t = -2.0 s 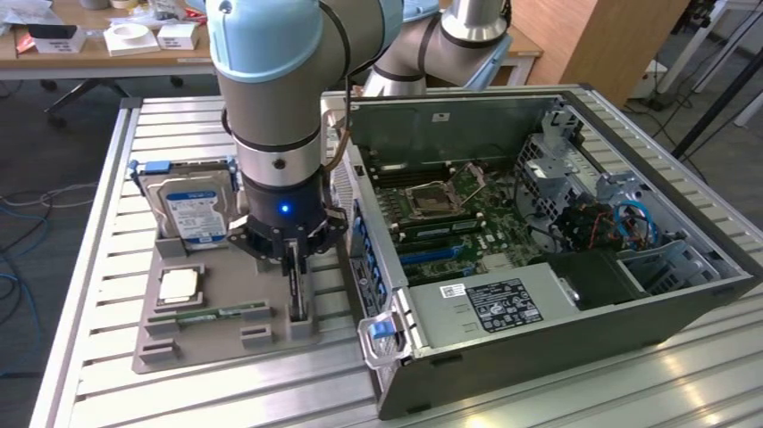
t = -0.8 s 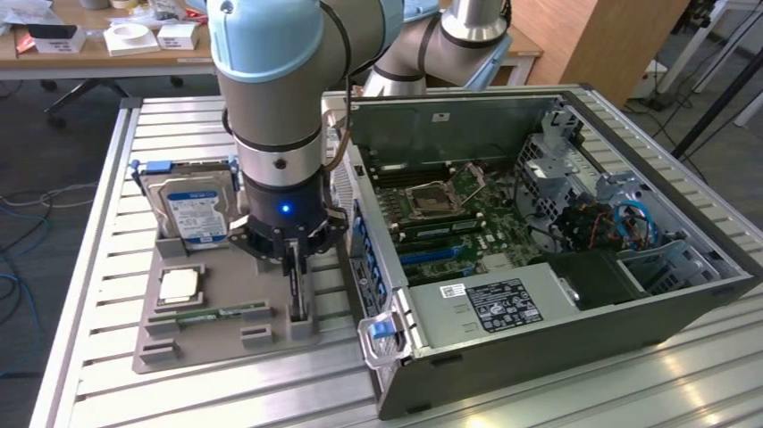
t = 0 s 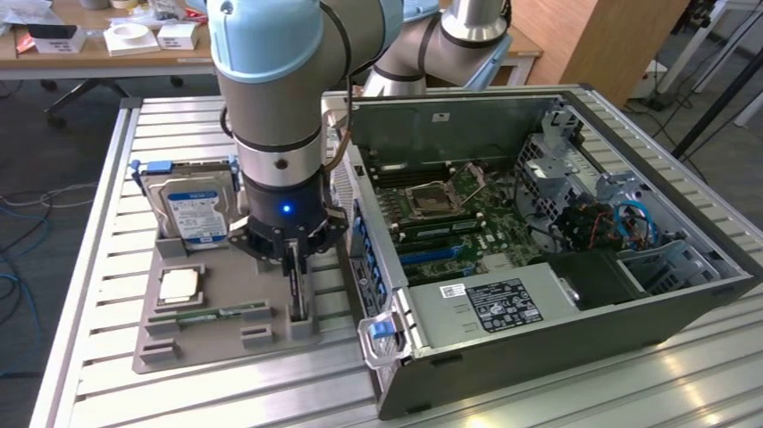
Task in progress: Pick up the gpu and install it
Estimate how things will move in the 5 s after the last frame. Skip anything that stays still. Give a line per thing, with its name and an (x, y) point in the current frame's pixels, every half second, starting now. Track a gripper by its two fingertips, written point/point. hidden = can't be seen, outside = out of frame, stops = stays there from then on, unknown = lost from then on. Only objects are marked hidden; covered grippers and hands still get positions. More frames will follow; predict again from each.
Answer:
graphics card with black fan: (297, 281) (297, 281) (297, 281) (297, 280) (297, 275) (297, 271) (296, 262) (295, 252) (293, 242) (292, 232) (292, 218)
gripper: (302, 268)/(289, 269) (302, 268)/(289, 270) (302, 268)/(289, 270) (302, 268)/(289, 270) (302, 265)/(289, 267) (302, 260)/(289, 262) (302, 252)/(288, 254) (301, 243)/(287, 245) (301, 236)/(286, 237) (300, 226)/(285, 228) (300, 215)/(284, 217)

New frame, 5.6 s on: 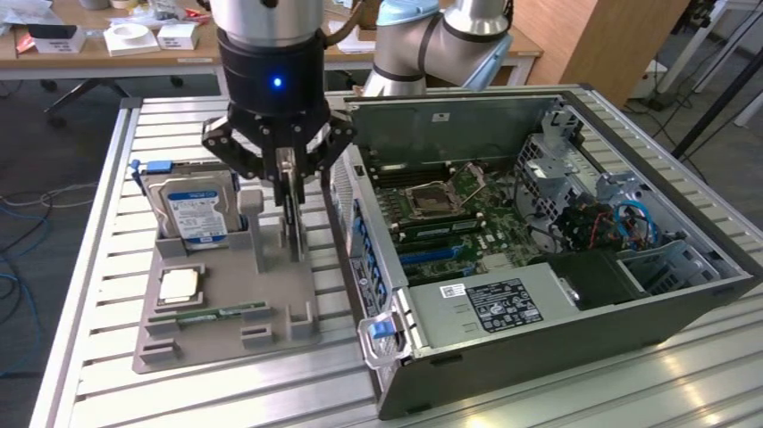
graphics card with black fan: (291, 202) (290, 186) (289, 169) (287, 151) (286, 137) (299, 134) (316, 133) (336, 132) (355, 131) (378, 130) (401, 129)
gripper: (299, 198)/(283, 200) (298, 183)/(281, 185) (297, 167)/(279, 168) (296, 149)/(278, 150) (295, 136)/(276, 137) (304, 134)/(285, 136) (322, 133)/(304, 134) (341, 132)/(324, 133) (360, 130)/(343, 131) (382, 128)/(365, 130) (404, 127)/(388, 128)

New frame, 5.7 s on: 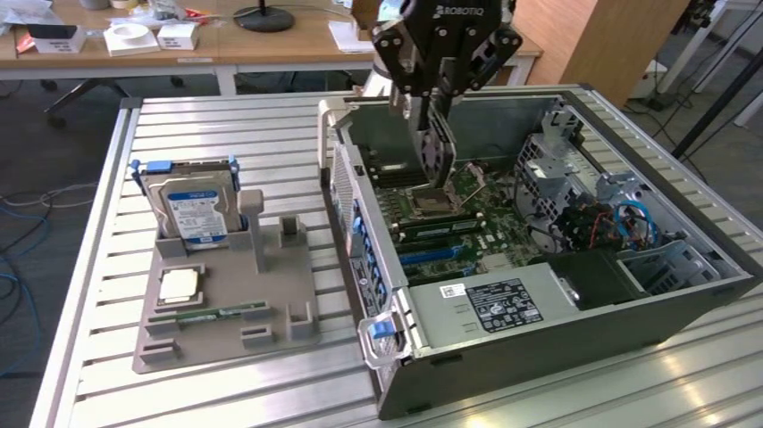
graphics card with black fan: (433, 128) (450, 127) (469, 126) (484, 125) (496, 123) (507, 122) (516, 120) (524, 119) (529, 119) stops
gripper: (433, 124)/(418, 125) (453, 123)/(438, 124) (470, 122)/(456, 123) (485, 120)/(471, 121) (498, 119)/(484, 120) (509, 118)/(496, 119) (520, 117)/(507, 118) (530, 116)/(517, 118) (533, 116)/(520, 117) (537, 116)/(525, 117) (542, 116)/(529, 117)

